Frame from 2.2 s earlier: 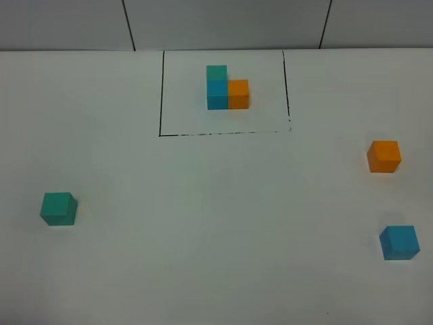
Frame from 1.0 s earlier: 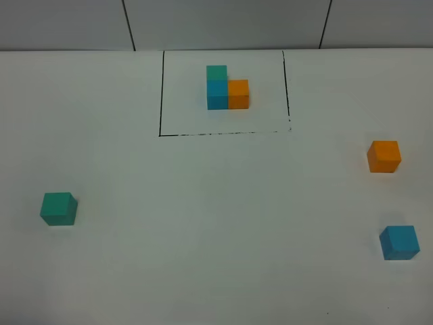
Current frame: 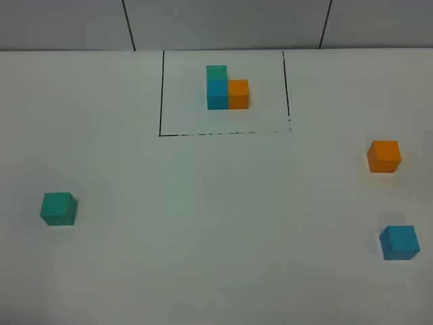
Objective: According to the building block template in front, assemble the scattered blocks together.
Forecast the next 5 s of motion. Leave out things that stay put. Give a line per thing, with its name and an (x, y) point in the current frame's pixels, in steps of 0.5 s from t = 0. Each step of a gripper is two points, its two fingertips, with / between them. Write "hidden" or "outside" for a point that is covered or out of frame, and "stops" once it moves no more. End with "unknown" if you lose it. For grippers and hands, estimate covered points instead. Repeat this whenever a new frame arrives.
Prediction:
green cube: (59, 209) (59, 209) (59, 209) (59, 209) (59, 209) (59, 209) (59, 209) (59, 209) (59, 209) (55, 209) (59, 195)
left gripper: outside outside outside (30, 203)/(0, 207) (39, 198)/(0, 202) (54, 193)/(1, 197) (72, 205)/(7, 211) (77, 213)/(16, 218) (80, 213)/(27, 217) (68, 213)/(34, 215) (70, 201)/(39, 197)

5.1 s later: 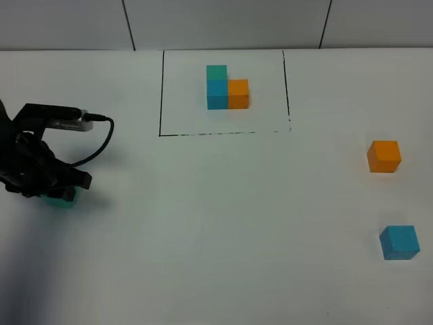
green cube: (60, 192) (132, 166) (189, 148) (197, 149) (206, 150) (214, 151) stops
left gripper: (71, 198)/(39, 194) (137, 177)/(123, 159) (189, 164)/(187, 141) (197, 165)/(196, 141) (204, 165)/(204, 141) (211, 166)/(213, 141) (212, 165)/(214, 141) (211, 169)/(214, 135) (211, 174)/(214, 130) (164, 126)/(154, 88) (87, 88)/(69, 62)

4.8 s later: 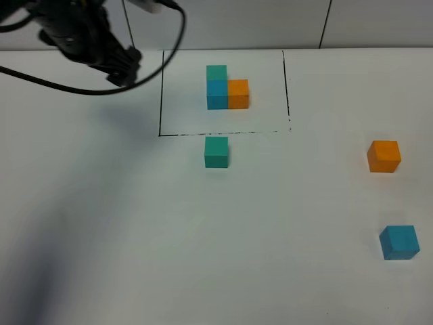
left gripper: (122, 83)/(100, 51) (11, 101)/(4, 83) outside outside outside outside outside outside outside outside outside

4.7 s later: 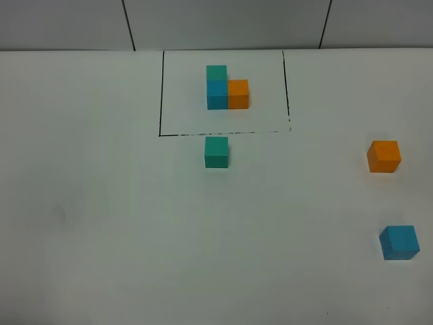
blue cube: (399, 242) (399, 242) (399, 242) (399, 242) (399, 242) (399, 242) (399, 242) (396, 240) (369, 232) (302, 215) (233, 198)
right gripper: outside outside outside (404, 235)/(432, 238) (388, 237)/(432, 239) (372, 244)/(432, 246) (376, 250)/(422, 252) (380, 248)/(413, 250) (352, 241)/(384, 240) (285, 225)/(317, 222) (218, 208)/(249, 203)

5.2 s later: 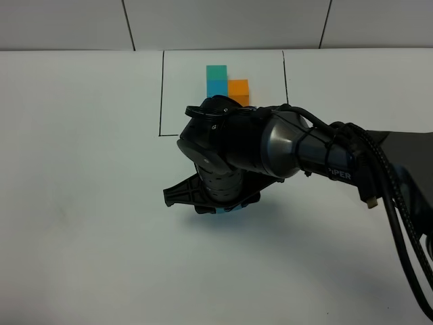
blue cube: (227, 196) (216, 187) (214, 180) (213, 182) (214, 179) (216, 174) stops
right gripper: (213, 207)/(243, 202) (202, 197)/(231, 193) (200, 191)/(228, 188) (199, 192)/(226, 189) (201, 188)/(228, 187) (204, 184)/(230, 182) (203, 183)/(229, 181) (203, 183)/(229, 181) (203, 183)/(229, 181) (203, 183)/(229, 181) (194, 184)/(246, 179)

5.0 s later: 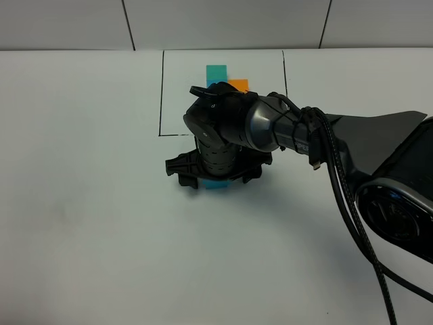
orange cube: hidden hidden (384, 156) (384, 156) (384, 156) (351, 160) (319, 164) (286, 167) (262, 171) (247, 170) (242, 170)
right gripper: (194, 184)/(246, 179) (251, 170)/(309, 164) (307, 157)/(373, 150) (343, 153)/(405, 145) (365, 155)/(418, 146) (340, 164)/(375, 150) (316, 173)/(332, 154) (292, 182)/(289, 158) (269, 184)/(266, 161) (254, 184)/(251, 160) (248, 184)/(246, 160)

